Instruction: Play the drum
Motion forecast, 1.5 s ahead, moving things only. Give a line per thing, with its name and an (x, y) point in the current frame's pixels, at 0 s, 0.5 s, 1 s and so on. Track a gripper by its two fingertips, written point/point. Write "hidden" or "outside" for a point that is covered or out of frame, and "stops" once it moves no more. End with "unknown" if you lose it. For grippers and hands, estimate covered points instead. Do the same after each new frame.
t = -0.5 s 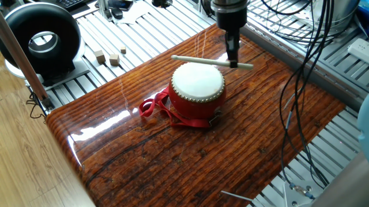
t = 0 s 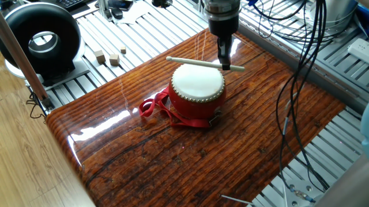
wooden drumstick: (206, 64) (208, 75) (212, 79) (213, 82)
gripper: (227, 68)/(227, 67) (229, 74)/(229, 64) (230, 75)/(230, 64) (234, 69)/(234, 60)

